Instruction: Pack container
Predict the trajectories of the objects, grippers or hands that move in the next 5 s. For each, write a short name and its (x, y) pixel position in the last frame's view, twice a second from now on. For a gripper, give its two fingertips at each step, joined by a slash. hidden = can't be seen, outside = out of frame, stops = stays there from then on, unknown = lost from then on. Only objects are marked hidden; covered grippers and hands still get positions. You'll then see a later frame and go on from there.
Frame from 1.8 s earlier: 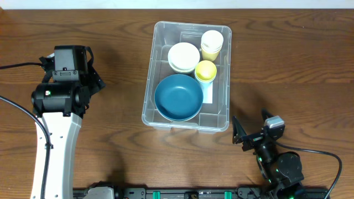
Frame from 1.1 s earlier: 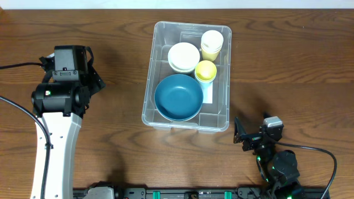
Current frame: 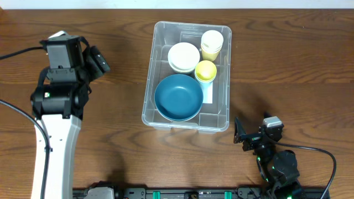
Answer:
robot's left gripper: (67, 71)/(97, 56) (45, 126)/(83, 112) (57, 169)/(93, 159) (86, 149)/(120, 150) (86, 145)/(120, 148) (80, 138)/(116, 141) (96, 108)/(127, 112) (100, 110)/(130, 113) (102, 111)/(130, 114) stops

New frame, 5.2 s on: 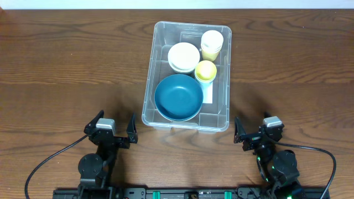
robot's right gripper: (236, 117)/(264, 112) (245, 115)/(276, 110) (258, 114)/(289, 111) (259, 114)/(290, 111) (259, 114)/(291, 112) (269, 113)/(301, 114) (300, 118)/(333, 128) (300, 118)/(333, 128) (281, 114)/(314, 116) (258, 112)/(290, 107) (269, 105)/(303, 106)

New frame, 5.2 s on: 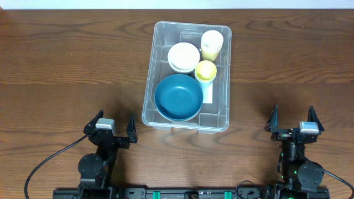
robot's right gripper: (276, 104)/(310, 107) (280, 103)/(314, 108) (283, 104)/(316, 111) (291, 104)/(324, 115) (285, 109)/(317, 119) (272, 108)/(304, 114) stops

